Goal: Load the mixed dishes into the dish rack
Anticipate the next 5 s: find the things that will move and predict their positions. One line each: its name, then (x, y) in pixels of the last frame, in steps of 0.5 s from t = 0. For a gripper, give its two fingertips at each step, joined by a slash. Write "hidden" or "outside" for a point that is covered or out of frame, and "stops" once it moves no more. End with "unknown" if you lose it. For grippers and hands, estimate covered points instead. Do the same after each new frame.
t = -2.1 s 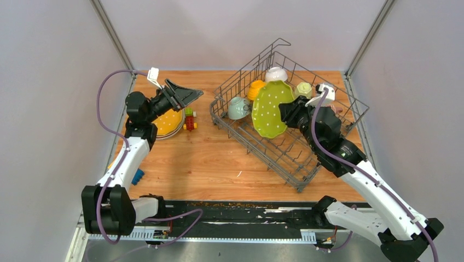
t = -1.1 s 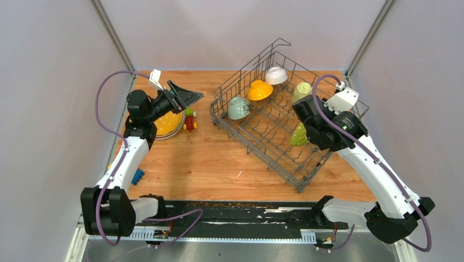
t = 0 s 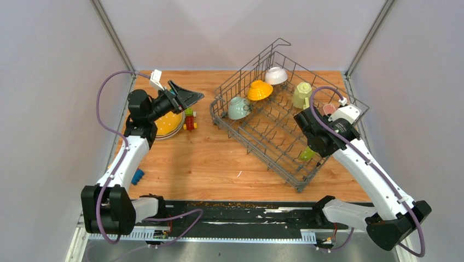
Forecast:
green dotted plate: (312, 147) (312, 151) (312, 151) (312, 151) (310, 152) (310, 152) (310, 152) (311, 151) (315, 142) (301, 114) (280, 106)
robot's right gripper: (326, 136)/(330, 139) (322, 140)/(326, 143) (321, 138)/(326, 141) (313, 135)/(321, 140) (312, 134)/(320, 139) (316, 132)/(325, 138) (313, 133)/(323, 140) (315, 137)/(321, 141) (323, 127)/(330, 131) (306, 100)/(311, 104) (286, 93)/(292, 96)

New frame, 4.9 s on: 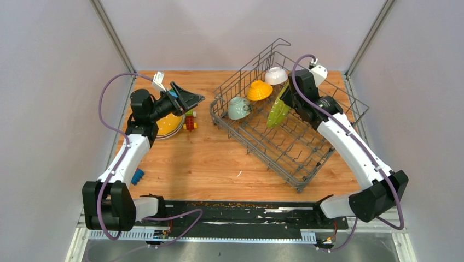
green dotted plate: (281, 106) (277, 104) (273, 104) (275, 104) (272, 108) (273, 108) (277, 108) (274, 113) (273, 114) (271, 116) (270, 118)
robot's right gripper: (286, 93)/(292, 96) (282, 89)/(287, 92) (278, 87)/(283, 90) (282, 85)/(288, 88) (280, 91)/(286, 94) (280, 92)/(286, 95) (288, 90)/(293, 93) (283, 97)/(288, 99) (281, 99)/(285, 102) (278, 103)/(283, 105) (266, 102)/(274, 106)

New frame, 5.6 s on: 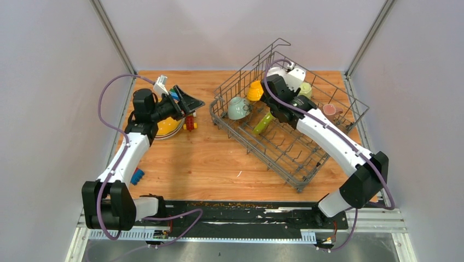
robot's left gripper: (194, 109)/(203, 103) (184, 114)/(196, 106) (153, 123)/(164, 110) (141, 131)/(151, 115) (136, 134)/(144, 119) (135, 130)/(143, 117) (135, 126)/(144, 114) (129, 120)/(141, 108) (140, 121)/(148, 113) (147, 127)/(151, 123) (150, 140)/(153, 137)
robot's right gripper: (269, 95)/(281, 100) (265, 84)/(279, 89) (233, 90)/(245, 87) (196, 111)/(206, 105) (171, 122)/(182, 115) (172, 122)/(182, 116) (175, 119)/(184, 114) (175, 121)/(187, 115) (174, 128)/(185, 122) (179, 132)/(191, 125) (181, 137)/(191, 131)

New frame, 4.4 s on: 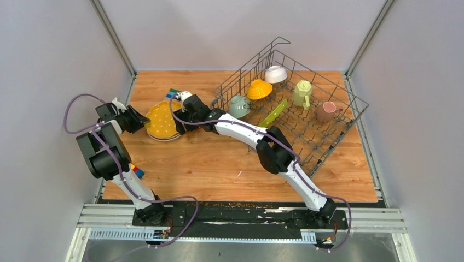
yellow dotted plate: (165, 119) (163, 123) (162, 132) (162, 135) (163, 135) (165, 135) (165, 135) (165, 135) (165, 134) stops
pink and white plate: (165, 122) (165, 125) (165, 133) stops
robot's left gripper: (146, 124)/(150, 120) (150, 138)/(153, 135) (152, 149)/(154, 147) (139, 153)/(150, 140) (139, 144)/(148, 135) (140, 143)/(149, 133) (146, 138)/(153, 130) (143, 139)/(152, 130) (145, 143)/(151, 136) (148, 140)/(153, 136) (149, 138)/(153, 134)
robot's right gripper: (178, 130)/(189, 123) (181, 137)/(191, 131) (181, 140)/(191, 134) (172, 130)/(182, 124) (174, 132)/(185, 125) (176, 127)/(187, 120) (177, 126)/(187, 120) (177, 130)/(187, 125) stops

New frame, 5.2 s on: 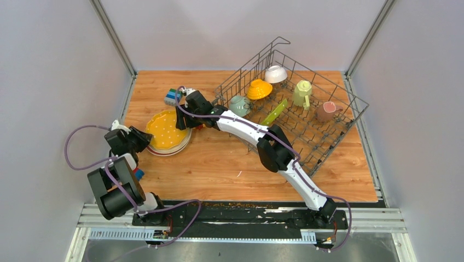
yellow dotted plate: (167, 130) (167, 131) (169, 134) (171, 136) (172, 135) (174, 133) (175, 134) (178, 137) (181, 138) (185, 137) (187, 139)
pink and white plate: (168, 135) (168, 135) (168, 136) (169, 138) (169, 138) (169, 138) (171, 138) (175, 140) (178, 141) stops
robot's left gripper: (150, 138)/(153, 135) (150, 137)/(151, 136) (153, 141)/(154, 139) (154, 138)/(158, 135) (155, 135)/(157, 134) (159, 133)/(160, 132) (159, 134)/(162, 132) (164, 137)/(171, 132) (170, 134)/(172, 133) stops
robot's right gripper: (177, 127)/(187, 124) (182, 125)/(186, 124) (187, 129)/(189, 128) (190, 136)/(192, 135) (186, 137)/(193, 136) (187, 135)/(196, 135) (194, 133)/(197, 133) (198, 140)/(200, 140) (203, 140)/(206, 139) (201, 140)/(207, 140) (208, 139)/(210, 139)

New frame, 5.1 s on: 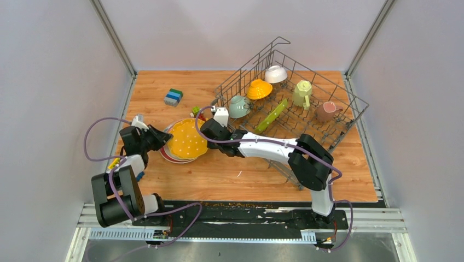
yellow dotted plate: (187, 139) (189, 142) (190, 142) (190, 139) (190, 140) (193, 144) (205, 142) (243, 119) (296, 101) (300, 106) (297, 114)
robot's left gripper: (172, 136)/(173, 135) (175, 139)/(175, 139) (176, 137)/(176, 137) (175, 137)/(175, 136) (175, 141)/(179, 138) (174, 142)/(182, 136) (164, 137)/(177, 129) (156, 138)/(170, 128) (156, 140)/(170, 130) stops
robot's right gripper: (208, 141)/(211, 141) (206, 145)/(212, 145) (202, 145)/(211, 147) (203, 141)/(207, 142) (202, 137)/(207, 137) (203, 140)/(207, 139) (213, 137)/(217, 136) (261, 111)/(266, 110) (319, 94)/(326, 95) (329, 104)/(335, 107) (313, 104)/(318, 107)

